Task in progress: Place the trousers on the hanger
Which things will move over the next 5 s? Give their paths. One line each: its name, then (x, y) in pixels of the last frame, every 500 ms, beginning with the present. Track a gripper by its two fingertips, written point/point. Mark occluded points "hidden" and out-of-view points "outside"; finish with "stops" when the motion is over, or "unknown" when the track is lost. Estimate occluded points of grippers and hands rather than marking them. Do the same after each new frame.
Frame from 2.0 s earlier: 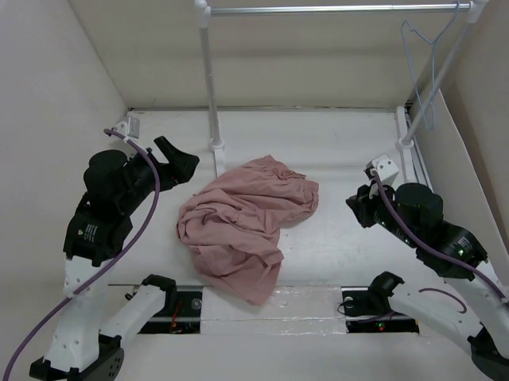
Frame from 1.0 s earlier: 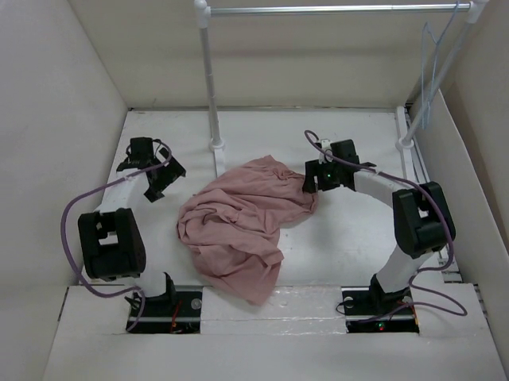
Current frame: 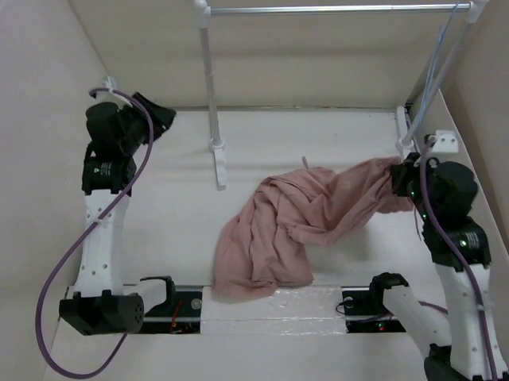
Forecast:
pink trousers: (296, 221) (296, 214) (292, 206) (275, 137) (246, 203) (243, 204) (242, 205) (240, 208) (240, 209) (240, 209) (268, 203)
robot's left gripper: (165, 120)/(175, 113) (236, 221)/(262, 217) (249, 237)/(252, 237) (141, 125)/(143, 123) (131, 192)/(159, 172) (204, 205)/(229, 200) (276, 237)/(300, 246) (255, 244)/(264, 246) (309, 224)/(335, 233) (295, 256)/(297, 257) (326, 271)/(329, 273)
robot's right gripper: (394, 164)/(394, 164) (380, 137)/(380, 137) (351, 122)/(351, 122) (397, 95)/(397, 95) (373, 196)/(394, 196) (364, 206)/(384, 207) (365, 203)/(379, 206) (358, 236)/(363, 237) (351, 191)/(367, 195) (351, 195)/(351, 195) (396, 160)/(396, 160)

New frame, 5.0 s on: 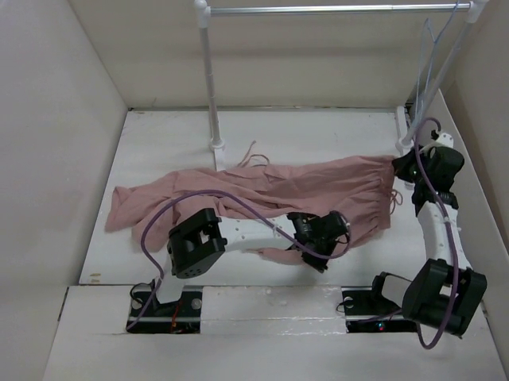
pink trousers: (268, 203) (268, 206) (268, 206) (268, 206) (266, 201) (255, 195) (251, 199) (251, 199) (251, 199) (250, 199) (250, 192)
robot's left gripper: (322, 271)/(324, 272) (318, 255)/(342, 267) (131, 189)/(142, 167) (133, 209)/(143, 189) (135, 166)/(136, 164) (114, 126)/(128, 103) (131, 192)/(145, 169) (161, 236)/(163, 214) (167, 240)/(165, 222) (151, 214)/(151, 212) (115, 155)/(116, 153)
robot's right gripper: (395, 162)/(395, 162) (383, 165)/(399, 171) (326, 224)/(329, 223) (305, 243)/(313, 237) (301, 239)/(310, 232) (306, 230)/(320, 222) (324, 220)/(328, 218) (313, 229)/(319, 224) (313, 231)/(319, 225) (316, 229)/(322, 223) (326, 220)/(340, 213)

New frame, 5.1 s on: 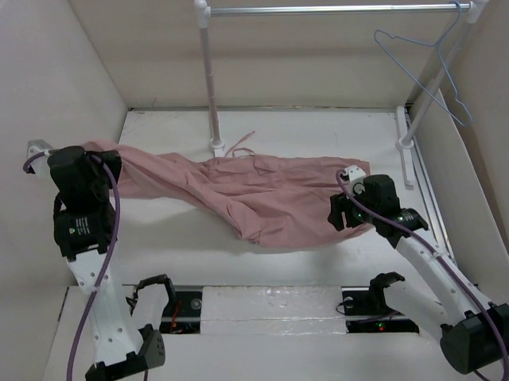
pink trousers: (251, 191) (243, 202) (239, 206) (239, 206) (239, 206) (246, 191) (243, 194) (243, 194) (249, 196) (261, 200) (261, 200)
robot's left gripper: (113, 153)/(114, 151) (110, 224)/(112, 219) (115, 225)/(122, 208) (143, 238)/(151, 214) (156, 229)/(156, 227) (136, 163)/(137, 161) (148, 212)/(149, 210) (152, 191)/(153, 190) (169, 192)/(171, 191) (184, 233)/(203, 224) (153, 210)/(168, 193)
robot's right gripper: (329, 218)/(345, 211) (342, 217)/(360, 214) (331, 221)/(331, 221) (306, 221)/(312, 214) (307, 219)/(315, 212) (312, 212)/(320, 205) (341, 213)/(362, 210) (352, 227)/(372, 236) (390, 214)/(390, 214) (401, 196)/(417, 207) (352, 195)/(352, 195)

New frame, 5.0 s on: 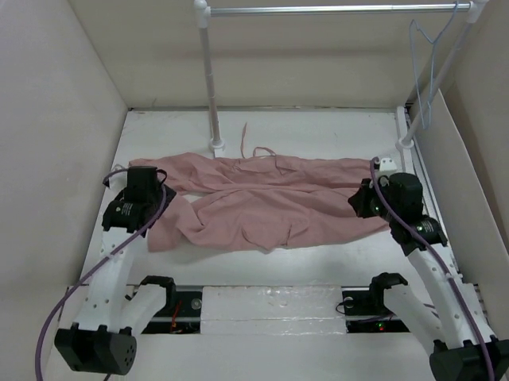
robot's left gripper: (155, 213)/(168, 195) (172, 243)/(176, 220) (177, 239)/(177, 237) (152, 238)/(153, 236) (111, 199)/(119, 179) (124, 193)/(131, 183) (130, 192)/(136, 184) (133, 169)/(134, 168) (126, 94)/(128, 92) (151, 79)/(152, 77) (117, 139)/(117, 137)
robot's right gripper: (349, 199)/(349, 199) (330, 220)/(332, 219) (328, 207)/(331, 205) (333, 203)/(340, 200) (321, 207)/(321, 207) (318, 208)/(318, 208) (318, 212)/(318, 212) (317, 215)/(318, 214) (328, 202)/(329, 202) (335, 199)/(336, 198) (334, 198)/(335, 198)

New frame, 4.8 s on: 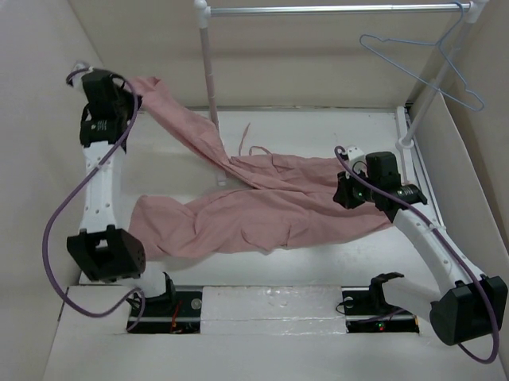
pink trousers: (254, 196) (254, 202) (254, 203) (254, 203) (254, 203) (254, 203) (246, 201) (243, 200) (243, 200) (243, 200) (234, 203)
robot's left gripper: (136, 98)/(137, 96) (122, 188)/(122, 186) (114, 174)/(127, 153) (128, 169)/(142, 156) (126, 168)/(136, 159) (132, 165)/(133, 164) (119, 136)/(129, 125) (138, 157)/(143, 152) (141, 211)/(151, 201) (147, 218)/(149, 216) (117, 223)/(129, 215)
robot's right gripper: (334, 198)/(335, 198) (337, 200)/(339, 199) (342, 199)/(342, 199) (337, 204)/(339, 203) (333, 210)/(335, 209) (334, 211)/(336, 210) (335, 219)/(348, 216) (348, 208)/(348, 208) (332, 220)/(337, 217) (329, 221)/(334, 218) (331, 219)/(350, 211)

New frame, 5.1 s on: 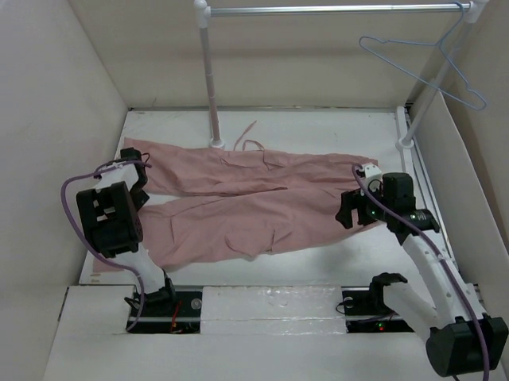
pink trousers: (231, 203) (231, 203) (231, 203) (241, 207) (245, 209) (245, 209) (243, 207) (240, 203) stops
robot's left gripper: (114, 227)/(134, 212) (183, 143)/(204, 133) (226, 168)/(245, 165) (231, 177)/(251, 174) (220, 152)/(222, 152) (133, 207)/(141, 191) (136, 212)/(137, 210) (123, 208)/(132, 195) (107, 175)/(115, 162) (111, 222)/(113, 210) (125, 257)/(125, 245)
robot's right gripper: (336, 217)/(357, 209) (365, 205)/(376, 206) (375, 217)/(396, 226) (404, 220)/(412, 226) (364, 206)/(383, 213) (334, 207)/(352, 205) (330, 208)/(347, 203) (331, 205)/(349, 200) (338, 205)/(338, 205) (326, 212)/(332, 209) (321, 216)/(326, 212)

